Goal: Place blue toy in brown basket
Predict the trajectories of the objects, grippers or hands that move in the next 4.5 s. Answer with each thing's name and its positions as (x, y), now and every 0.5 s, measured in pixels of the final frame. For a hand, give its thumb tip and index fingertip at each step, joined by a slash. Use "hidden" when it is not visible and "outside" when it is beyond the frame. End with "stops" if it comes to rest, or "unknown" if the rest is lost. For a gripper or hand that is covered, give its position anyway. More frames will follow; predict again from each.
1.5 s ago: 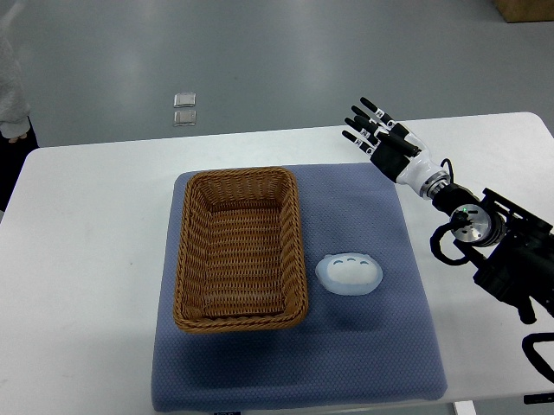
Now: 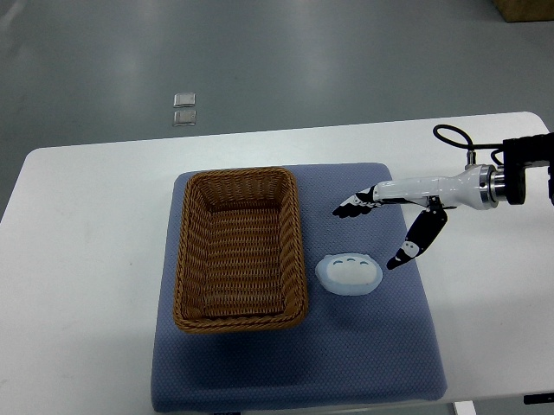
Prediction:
pale blue plush toy: (349, 274) (349, 274) (349, 275) (351, 279) (361, 264) (292, 223) (216, 234) (222, 252) stops
black and white robot hand: (389, 266)/(334, 213) (377, 281)/(328, 226) (369, 293)/(327, 240) (363, 294)/(332, 256) (366, 268)/(347, 243) (296, 225)/(278, 202) (218, 235)/(198, 213) (230, 267)/(191, 227) (231, 147)/(205, 77) (346, 114)/(334, 65)

